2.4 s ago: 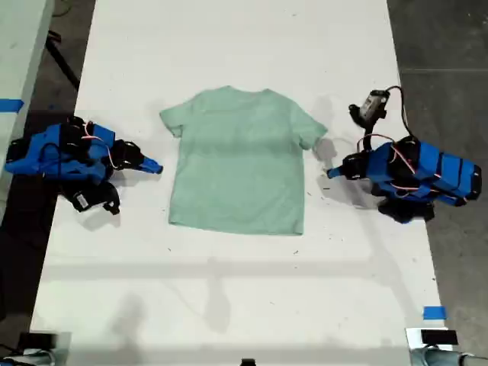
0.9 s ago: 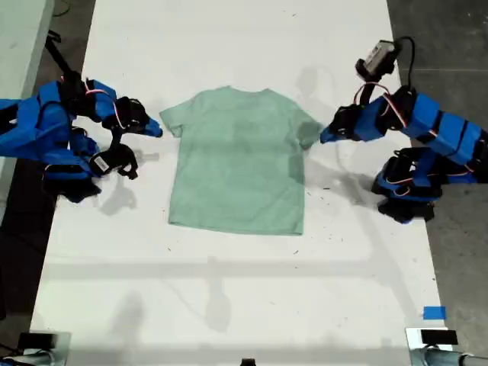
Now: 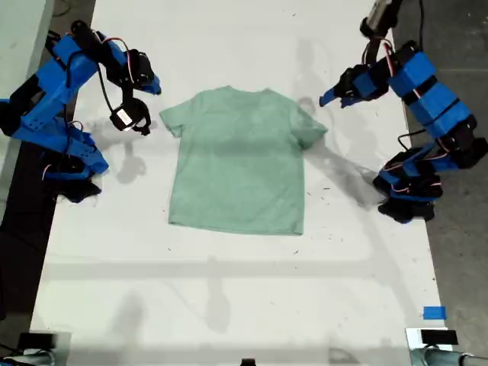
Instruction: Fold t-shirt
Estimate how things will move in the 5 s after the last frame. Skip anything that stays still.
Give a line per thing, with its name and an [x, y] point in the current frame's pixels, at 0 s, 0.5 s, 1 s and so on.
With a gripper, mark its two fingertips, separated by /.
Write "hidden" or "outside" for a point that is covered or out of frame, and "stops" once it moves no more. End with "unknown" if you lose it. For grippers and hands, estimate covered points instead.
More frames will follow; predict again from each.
mint green t-shirt: [240, 159] [240, 159] [242, 159] [251, 159] [246, 161] [243, 162] [243, 162] [243, 162] [242, 162] [234, 156] [217, 142]
robot's left gripper: [156, 92]/[156, 92] [158, 93]/[158, 92] [158, 93]/[158, 93] [158, 94]/[158, 94] [159, 95]/[159, 95] [159, 97]/[160, 96] [164, 96]/[172, 96] [175, 101]/[188, 101] [180, 105]/[187, 105] [175, 90]/[175, 90] [194, 78]/[195, 78]
robot's right gripper: [342, 104]/[327, 102] [339, 121]/[322, 120] [330, 127]/[328, 127] [335, 114]/[334, 114] [275, 110]/[274, 110] [259, 125]/[245, 124] [300, 96]/[288, 95] [318, 111]/[309, 110] [322, 114]/[314, 113] [323, 115]/[316, 114] [327, 118]/[320, 117]

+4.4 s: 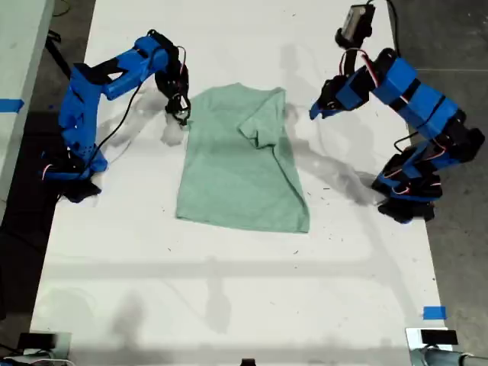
mint green t-shirt: [238, 159] [218, 143] [223, 150] [224, 153] [224, 153] [224, 153] [224, 153] [231, 153] [237, 153] stops
robot's left gripper: [177, 101]/[178, 101] [180, 73]/[181, 73] [230, 89]/[231, 89] [229, 91]/[238, 89] [192, 86]/[203, 88] [170, 134]/[178, 136] [179, 152]/[187, 155] stops
robot's right gripper: [323, 115]/[316, 114] [326, 117]/[320, 116] [326, 124]/[319, 123] [322, 139]/[316, 138] [315, 152]/[306, 152] [301, 172]/[285, 176] [285, 182]/[271, 186] [279, 181]/[278, 181] [301, 181]/[300, 181] [277, 175]/[277, 175] [250, 187]/[243, 188]

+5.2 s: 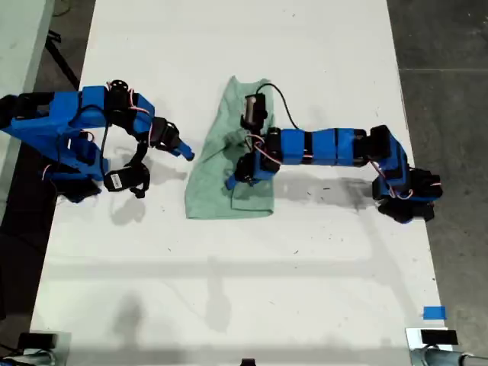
robot's left gripper: [181, 155]/[188, 157] [179, 162]/[187, 164] [176, 182]/[183, 185] [185, 189]/[193, 191] [183, 182]/[183, 182] [198, 172]/[199, 172] [229, 184]/[234, 186] [200, 159]/[214, 164] [164, 184]/[176, 191] [175, 191]/[187, 197] [187, 195]/[199, 201]
robot's right gripper: [249, 184]/[232, 185] [271, 158]/[255, 159] [298, 148]/[284, 148] [300, 149]/[286, 149] [301, 151]/[289, 151] [305, 151]/[293, 151] [303, 156]/[291, 156] [302, 171]/[290, 172] [296, 195]/[284, 197] [283, 202]/[264, 204] [264, 203]/[245, 205]

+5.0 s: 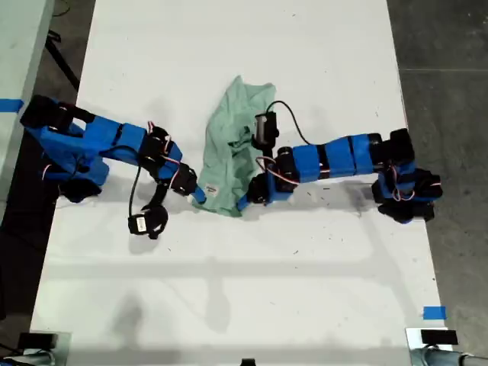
mint green t-shirt: [235, 147] [235, 147] [236, 146] [236, 160] [236, 164] [236, 165] [237, 161] [242, 147] [244, 140] stops
robot's left gripper: [187, 195]/[199, 201] [191, 196]/[203, 202] [202, 197]/[203, 198] [201, 213]/[202, 214] [192, 240]/[193, 241] [196, 217]/[197, 218] [207, 166]/[208, 167] [218, 132]/[219, 133] [209, 91]/[222, 93] [168, 46]/[180, 44] [146, 105]/[146, 105]
robot's right gripper: [264, 203]/[245, 205] [254, 206]/[235, 208] [248, 204]/[246, 204] [250, 220]/[249, 221] [251, 244]/[249, 244] [250, 227]/[248, 227] [252, 177]/[251, 177] [263, 145]/[262, 146] [284, 109]/[262, 106] [342, 78]/[327, 72] [359, 130]/[358, 129]

